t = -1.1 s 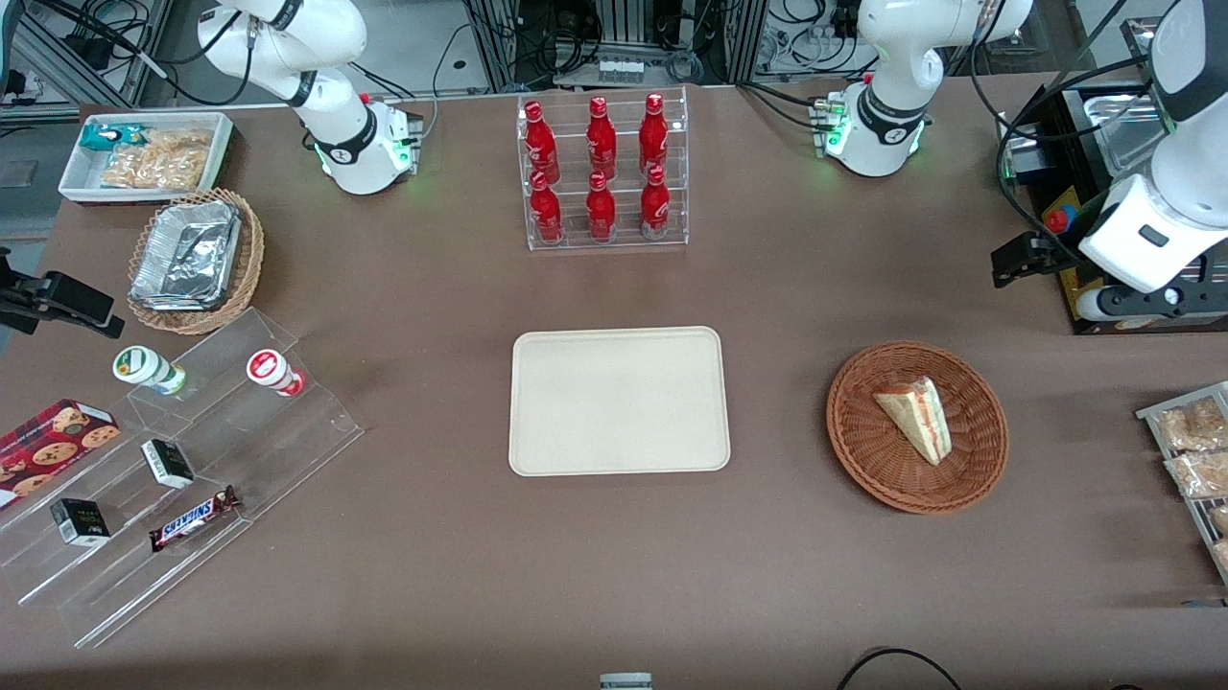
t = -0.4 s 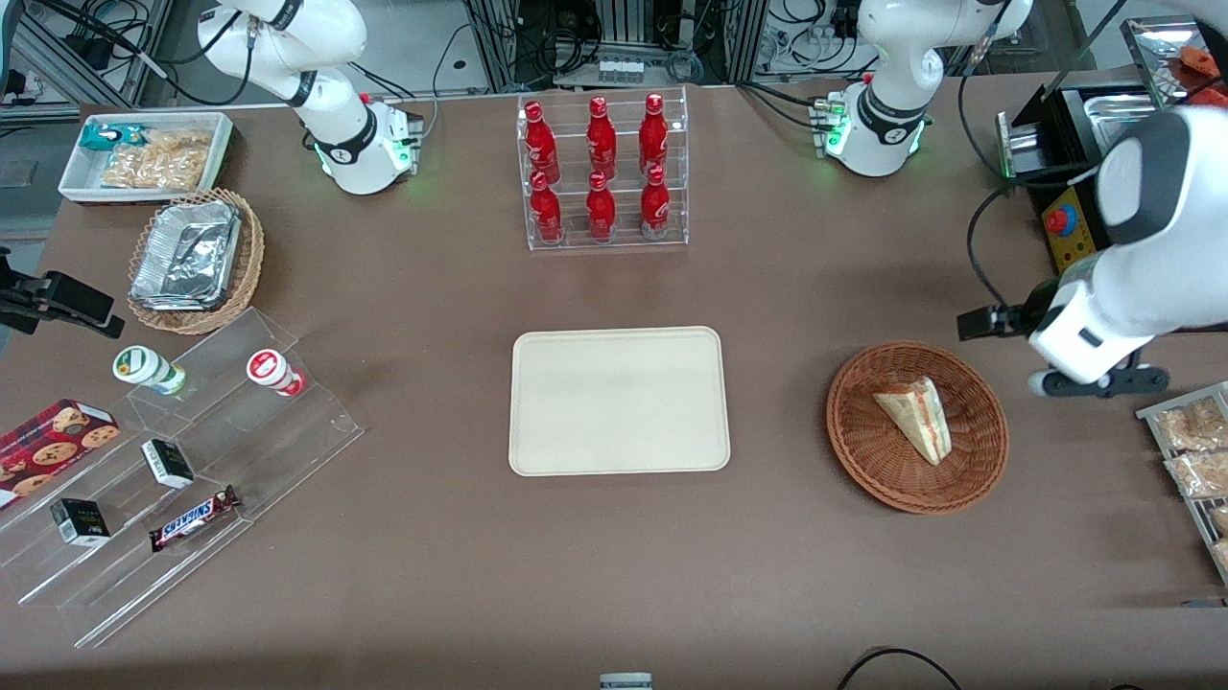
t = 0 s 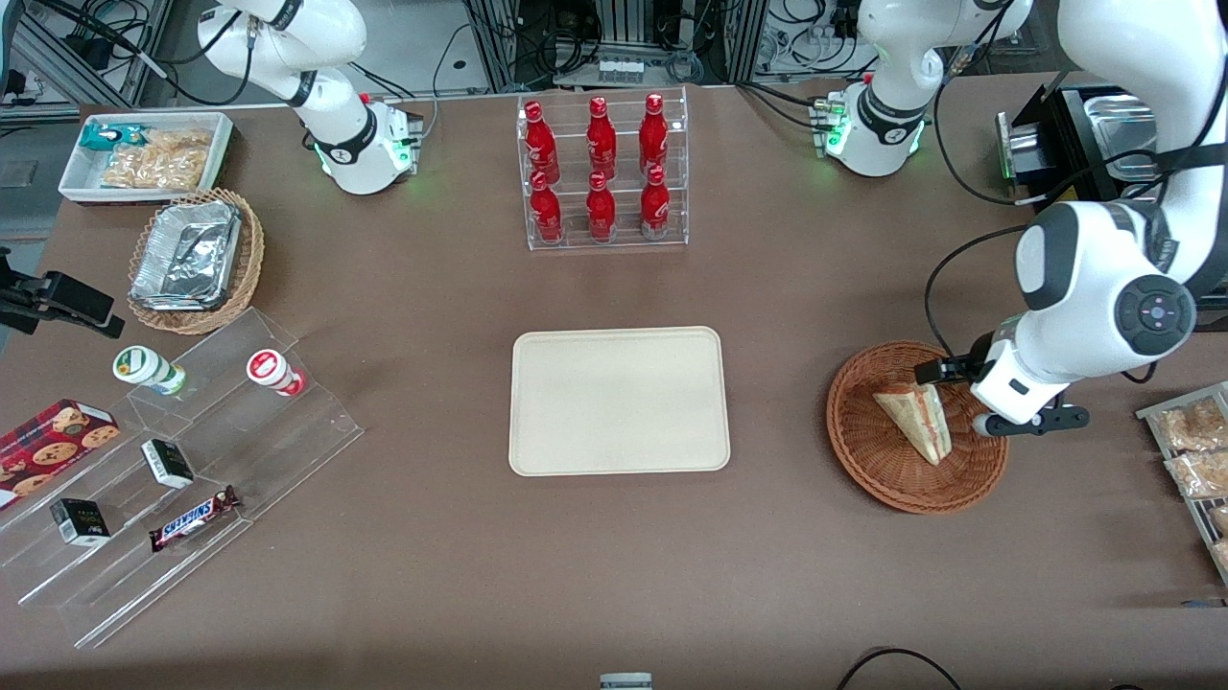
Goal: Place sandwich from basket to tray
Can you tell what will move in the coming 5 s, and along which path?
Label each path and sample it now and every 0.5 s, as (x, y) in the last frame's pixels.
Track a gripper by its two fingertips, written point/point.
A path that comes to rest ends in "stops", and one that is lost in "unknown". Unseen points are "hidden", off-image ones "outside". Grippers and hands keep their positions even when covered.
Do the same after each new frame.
triangular sandwich: (917, 418) (917, 418) (917, 418) (916, 421) (893, 408) (796, 401) (696, 396) (640, 398) (625, 405) stops
gripper: (924, 379)/(981, 372) (907, 402)/(952, 379) (898, 418)/(933, 389) (905, 412)/(919, 401) (899, 387)/(908, 384) (796, 374)/(805, 373) (692, 366)/(701, 365) (635, 366)/(643, 366) (622, 386)/(630, 385) (605, 390)/(640, 385) (615, 364)/(671, 355)

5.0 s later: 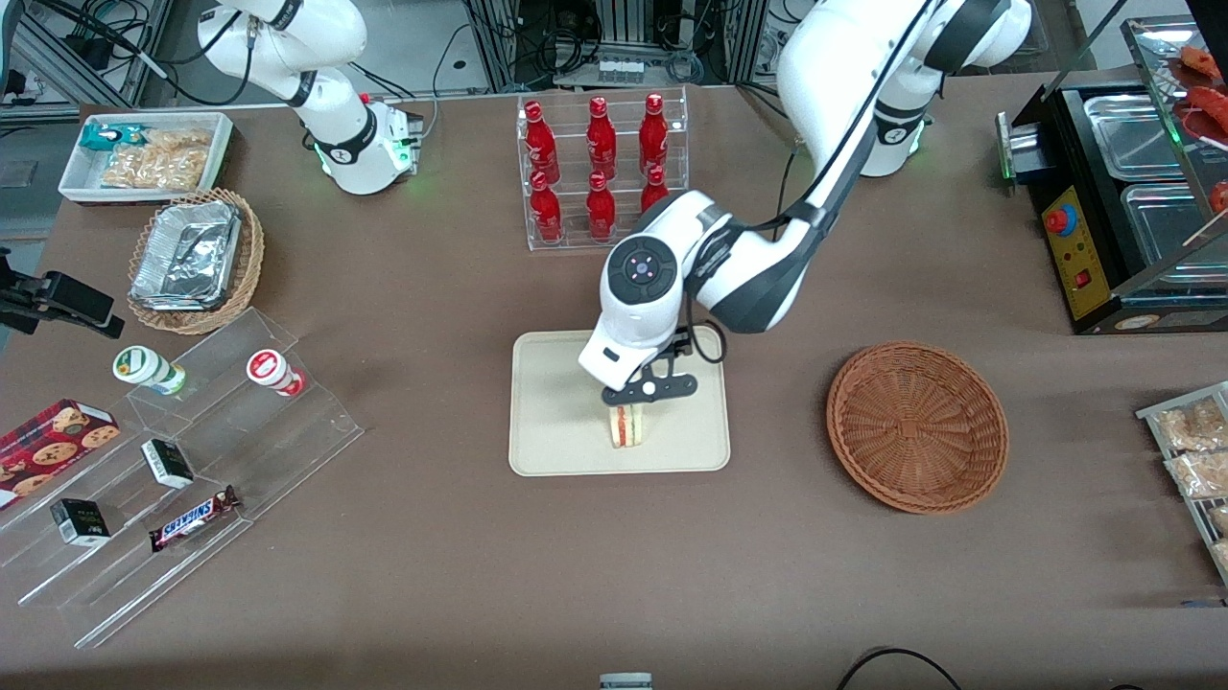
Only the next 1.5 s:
gripper: (612, 367)/(668, 358) (680, 367)/(737, 351) (757, 367)/(819, 352) (875, 324)/(944, 319)

